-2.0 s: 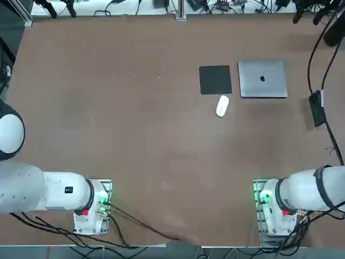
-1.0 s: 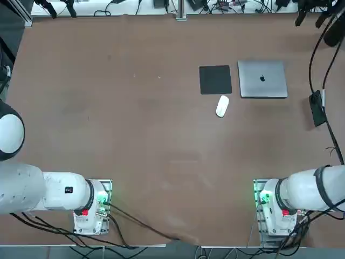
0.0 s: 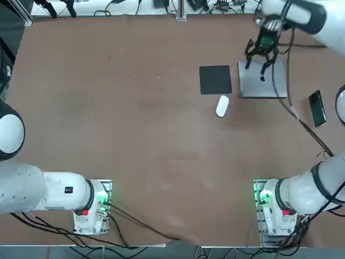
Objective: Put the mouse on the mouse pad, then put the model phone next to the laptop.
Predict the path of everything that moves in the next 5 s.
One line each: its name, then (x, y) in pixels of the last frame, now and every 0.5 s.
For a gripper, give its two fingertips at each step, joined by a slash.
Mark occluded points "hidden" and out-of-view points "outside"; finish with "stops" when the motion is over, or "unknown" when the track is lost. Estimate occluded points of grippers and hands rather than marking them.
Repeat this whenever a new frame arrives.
right gripper: (247, 68)/(262, 74) (229, 86)/(242, 95) (221, 99)/(233, 107) (220, 99)/(233, 109) (220, 100)/(232, 109) (219, 100)/(231, 109) (218, 100)/(230, 109) stops

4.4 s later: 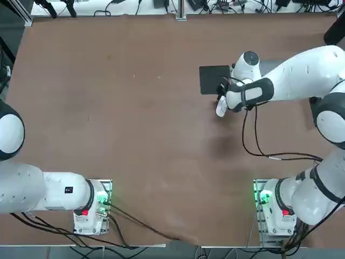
white computer mouse: (222, 106) (222, 106) (222, 105) (220, 103) (219, 92) (219, 75) (217, 74) stops
right gripper: (217, 100)/(229, 110) (217, 101)/(228, 109) (217, 101)/(227, 108) (216, 99)/(226, 105) (214, 88)/(224, 92) (213, 71)/(225, 73) (211, 70)/(223, 72) (210, 69)/(222, 71) (225, 57)/(239, 59) (257, 32)/(273, 36) (286, 58)/(301, 60)

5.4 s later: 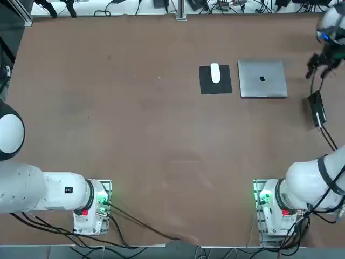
dark green model phone: (318, 108) (318, 108) (318, 108) (318, 108) (314, 101) (307, 85) (300, 74) (295, 78) (295, 77) (294, 79) (295, 81)
right gripper: (307, 78)/(322, 78) (312, 95)/(328, 96) (313, 104)/(329, 106) (312, 107)/(324, 108) (309, 100)/(318, 100) (302, 83)/(311, 84) (295, 73)/(304, 73) (290, 76)/(298, 77) (290, 75)/(298, 76) (289, 77)/(298, 78) (295, 74)/(305, 76)

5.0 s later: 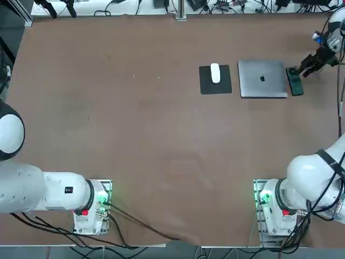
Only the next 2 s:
right gripper: (295, 74)/(305, 76) (319, 53)/(331, 53) (308, 44)/(323, 44) (298, 36)/(314, 36) (287, 28)/(306, 28)

